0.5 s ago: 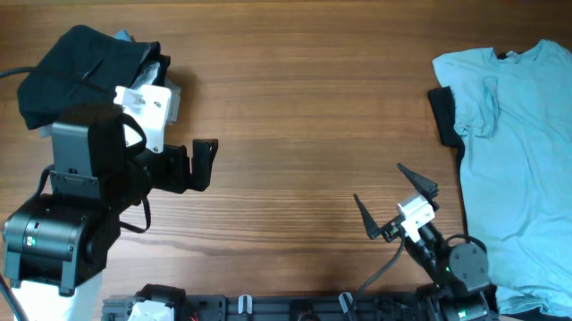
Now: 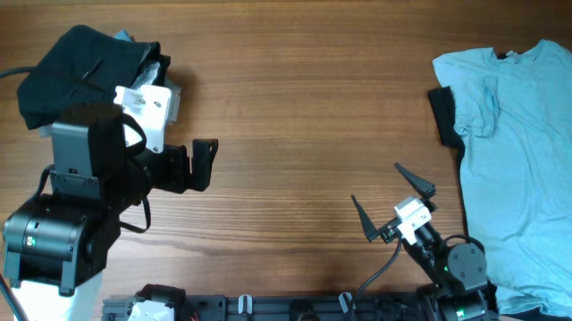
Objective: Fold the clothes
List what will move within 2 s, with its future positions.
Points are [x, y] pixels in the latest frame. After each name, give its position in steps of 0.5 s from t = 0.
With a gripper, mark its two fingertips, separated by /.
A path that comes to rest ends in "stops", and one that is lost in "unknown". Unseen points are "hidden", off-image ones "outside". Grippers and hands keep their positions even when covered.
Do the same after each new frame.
robot's left gripper: [161, 131]/[216, 144] [161, 131]/[216, 144] [113, 115]/[177, 123] [127, 152]/[181, 159] [146, 169]/[190, 167]

